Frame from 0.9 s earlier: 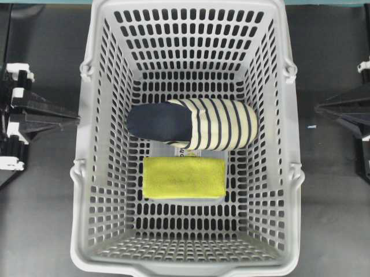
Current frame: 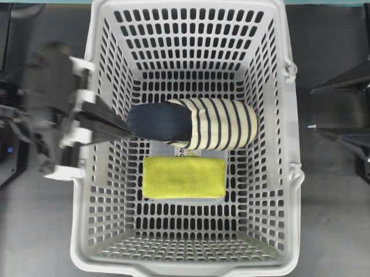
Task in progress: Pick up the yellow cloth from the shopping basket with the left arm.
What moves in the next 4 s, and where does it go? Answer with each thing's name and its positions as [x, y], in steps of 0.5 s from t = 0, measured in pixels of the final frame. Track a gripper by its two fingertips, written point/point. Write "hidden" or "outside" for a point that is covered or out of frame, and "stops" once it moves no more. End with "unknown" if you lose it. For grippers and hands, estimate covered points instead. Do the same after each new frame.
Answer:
yellow cloth: [184, 178] [184, 178] [184, 177] [183, 177] [183, 176] [188, 166] [193, 156] [192, 150] [192, 147]
robot's left gripper: [143, 131]/[142, 136] [188, 135]/[181, 184] [203, 163]/[196, 205] [193, 164]/[187, 202] [186, 178]/[184, 188] [195, 169]/[193, 181] [201, 144]/[199, 158] [202, 140]/[200, 154] [202, 137]/[201, 151]
robot's right gripper: [324, 147]/[320, 97] [327, 146]/[323, 97] [327, 145]/[324, 96] [331, 144]/[327, 96] [334, 144]/[330, 97] [341, 144]/[337, 96] stops

